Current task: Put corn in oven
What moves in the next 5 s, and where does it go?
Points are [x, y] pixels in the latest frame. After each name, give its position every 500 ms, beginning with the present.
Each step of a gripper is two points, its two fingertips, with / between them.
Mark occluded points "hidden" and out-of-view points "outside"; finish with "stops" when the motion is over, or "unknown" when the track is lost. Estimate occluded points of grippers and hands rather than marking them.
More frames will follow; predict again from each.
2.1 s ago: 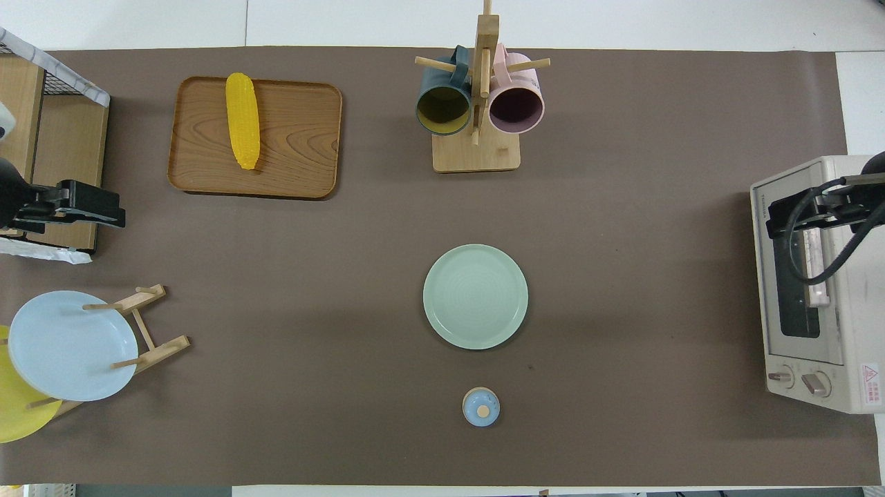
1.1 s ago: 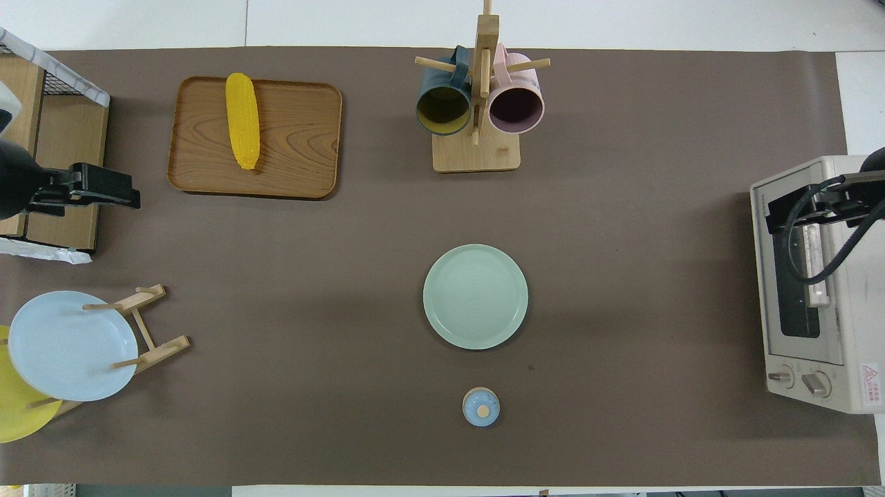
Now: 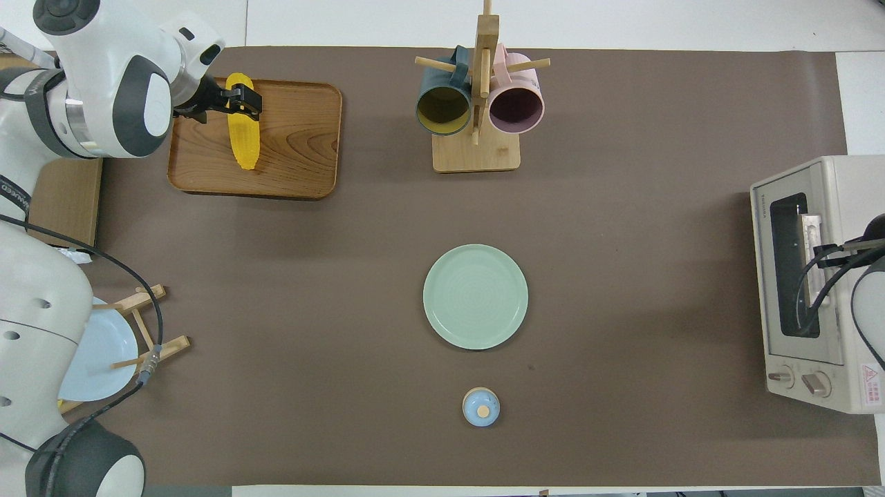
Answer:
yellow corn cob: [243, 121] [243, 121] [239, 120] [253, 130] [350, 209] [450, 278] [471, 295] stops
toaster oven door: [795, 262] [795, 262] [795, 262] [790, 263] [776, 264] [752, 265] [732, 268] [719, 271] stops
robot's left gripper: [252, 113]/[203, 116] [259, 110]/[213, 113] [250, 110]/[222, 112] [242, 103]/[213, 107] [363, 191]/[330, 198] [468, 253]/[436, 257] [487, 280]/[457, 283] [484, 287]/[454, 288] [462, 258]/[410, 263] [301, 187]/[240, 196] [157, 193]/[91, 199]
robot's right gripper: [832, 260]/[831, 260] [830, 261]/[830, 261] [827, 262]/[827, 262] [815, 264]/[814, 264] [777, 264]/[777, 264] [733, 263]/[732, 263] [683, 261]/[682, 261] [665, 263]/[664, 263] [663, 262]/[662, 262] [617, 253]/[616, 253] [507, 274]/[479, 274]

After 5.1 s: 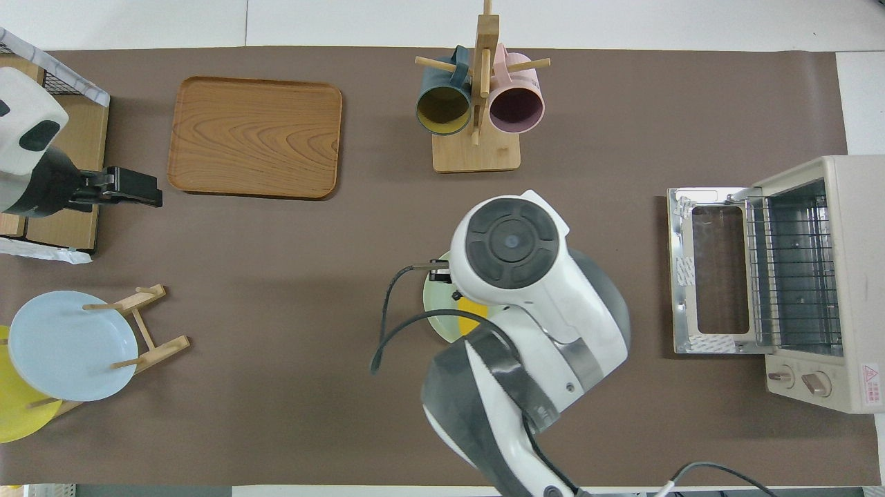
yellow corn cob: [473, 297] [473, 297] [473, 297] [475, 297] [503, 280] [526, 266] hidden hidden hidden [785, 273] hidden
light green plate: [476, 297] [476, 297] [476, 297] [478, 297] [502, 280] [521, 266] hidden hidden hidden [793, 271] hidden
robot's left gripper: [153, 196]/[87, 201] [143, 223]/[73, 228] [117, 221]/[39, 220] [137, 210]/[65, 209] [123, 204]/[46, 204] [112, 207]/[34, 208] [117, 206]/[43, 209] stops
robot's right gripper: [495, 278]/[466, 277] [423, 285]/[399, 284] [428, 287]/[406, 286] [432, 297]/[421, 296] [443, 292]/[442, 292] [513, 250]/[512, 250] [636, 253]/[635, 253] [728, 264]/[727, 264] [746, 276]/[745, 277] [767, 283]/[743, 288] [751, 279]/[723, 284]

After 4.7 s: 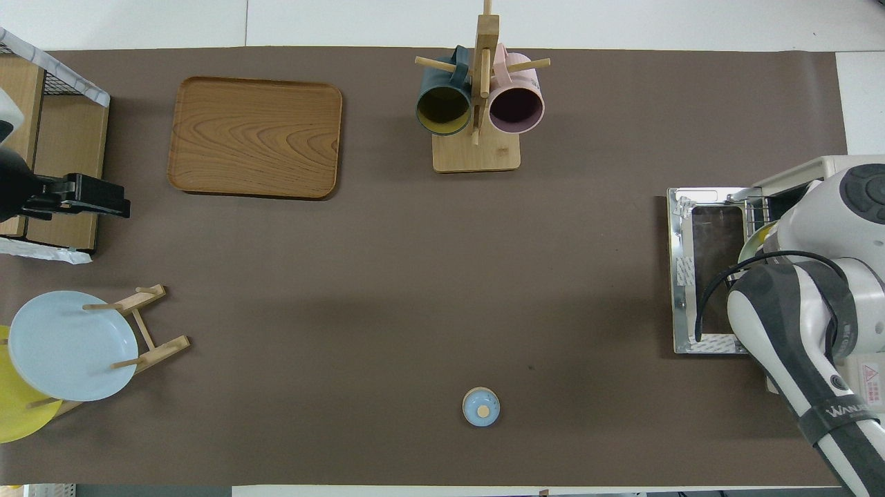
yellow corn cob: [785, 273] hidden hidden [790, 276] [790, 276] [790, 276] hidden hidden [806, 273] hidden hidden
light green plate: [788, 272] hidden hidden [792, 275] [792, 275] [792, 275] hidden hidden hidden [824, 273] [824, 273]
toaster oven door: [716, 271] [716, 271] [716, 271] [716, 271] [716, 271] [718, 270] [732, 268] [749, 266] [784, 262] [794, 262] [795, 262]
robot's right gripper: [768, 281]/[738, 287] [733, 278]/[707, 283] [663, 289]/[662, 289] [653, 308]/[653, 308] [657, 317]/[657, 317] [666, 317]/[666, 317] [679, 316]/[678, 316] [732, 310]/[732, 310] [800, 310]/[798, 310] [823, 315]/[820, 316] [837, 317]/[829, 319]

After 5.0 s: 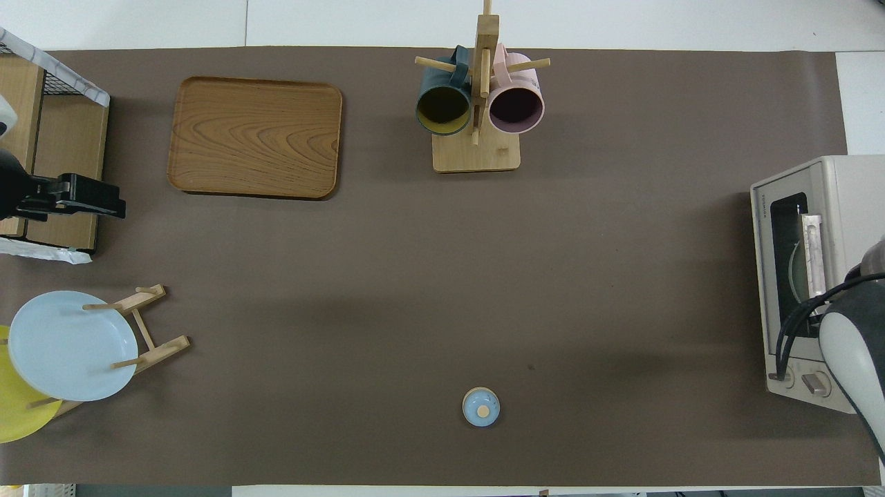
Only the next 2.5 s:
robot's right gripper: [837, 318]/[829, 320] [869, 278]/[812, 287] [868, 233]/[793, 247] [846, 233]/[770, 239] [851, 232]/[775, 237] [855, 231]/[779, 236]

